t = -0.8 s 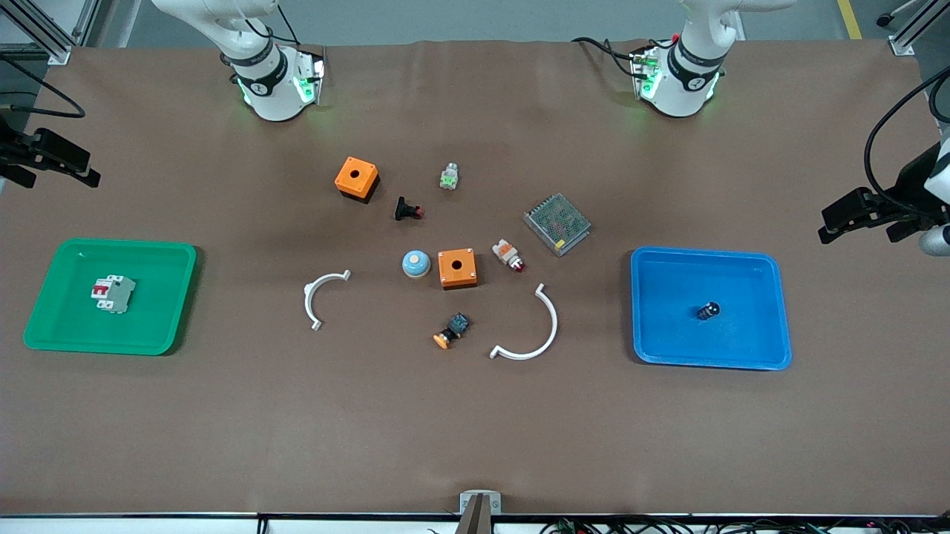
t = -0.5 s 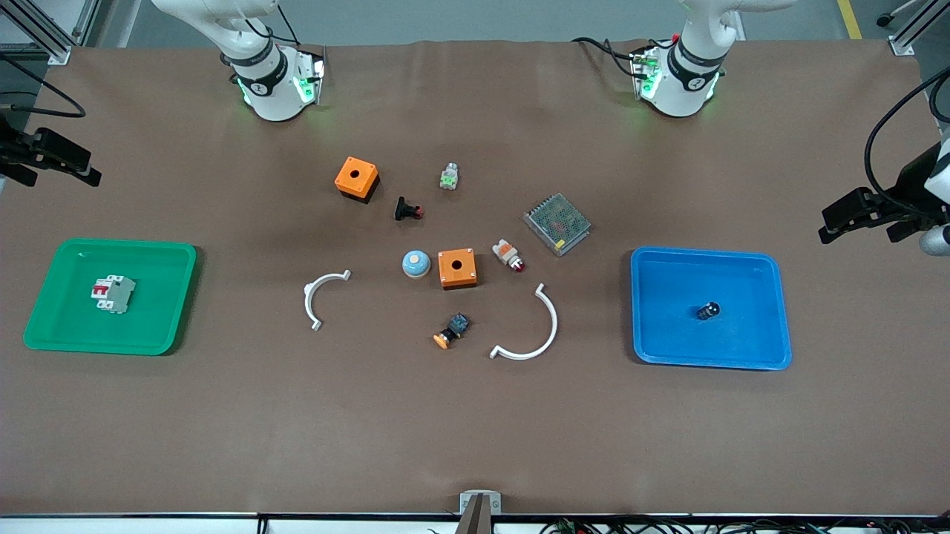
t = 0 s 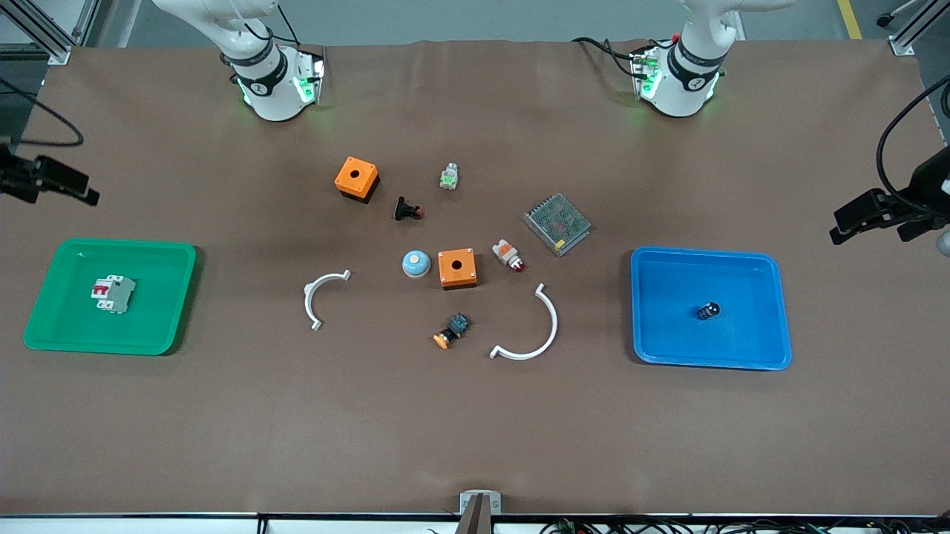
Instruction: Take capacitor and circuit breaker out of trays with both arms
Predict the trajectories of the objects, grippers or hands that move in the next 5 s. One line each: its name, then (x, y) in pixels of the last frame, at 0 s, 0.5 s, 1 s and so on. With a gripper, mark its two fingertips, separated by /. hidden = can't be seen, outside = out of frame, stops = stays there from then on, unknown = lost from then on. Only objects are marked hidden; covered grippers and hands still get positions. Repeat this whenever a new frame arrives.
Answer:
white and red circuit breaker: (113, 294) (113, 294) (113, 294) (113, 294) (113, 294) (113, 294) (104, 294) (148, 295) (259, 299) (313, 303) (352, 308)
small black capacitor: (708, 310) (708, 310) (708, 310) (708, 310) (708, 310) (708, 310) (708, 310) (705, 309) (700, 307) (636, 302) (557, 296)
robot's left gripper: (835, 240)/(897, 237) (817, 233)/(871, 228) (748, 262)/(792, 258) (703, 289)/(744, 288) (695, 306)/(734, 305) (694, 313)/(733, 312) (695, 313)/(727, 312) (702, 313)/(716, 313) (699, 313)/(713, 312) (635, 289)/(650, 287) (547, 282)/(561, 279)
robot's right gripper: (40, 199)/(96, 201) (20, 259)/(69, 264) (42, 290)/(87, 293) (63, 294)/(104, 295) (84, 296)/(123, 296) (100, 295)/(124, 295) (101, 293)/(118, 292) (124, 297)/(144, 296) (250, 299)/(268, 299) (338, 302)/(356, 304) (363, 309)/(379, 310)

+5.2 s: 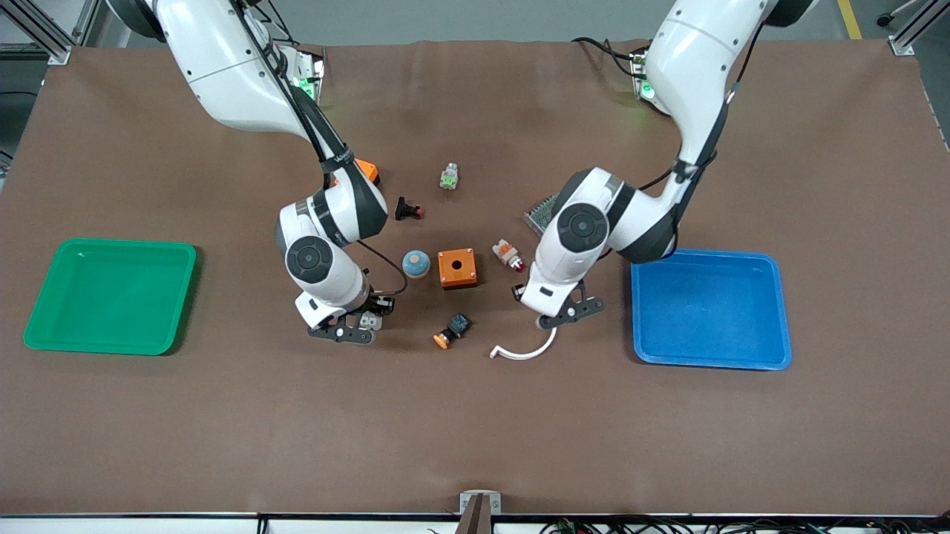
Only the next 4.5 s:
robot's left gripper: (531, 298)/(545, 294) (519, 311)/(532, 306) (514, 315)/(537, 307) (557, 310)/(599, 295) (663, 271)/(714, 265) (758, 216)/(812, 212) (788, 203)/(843, 197) (811, 195)/(872, 194) (815, 196)/(878, 196) (817, 197)/(881, 196)
robot's right gripper: (365, 310)/(381, 312) (351, 311)/(387, 316) (274, 295)/(320, 295) (142, 255)/(194, 255) (86, 228)/(140, 228) (70, 227)/(124, 227) (57, 230)/(115, 229) (49, 211)/(109, 210) (37, 193)/(100, 190) (34, 173)/(97, 171)

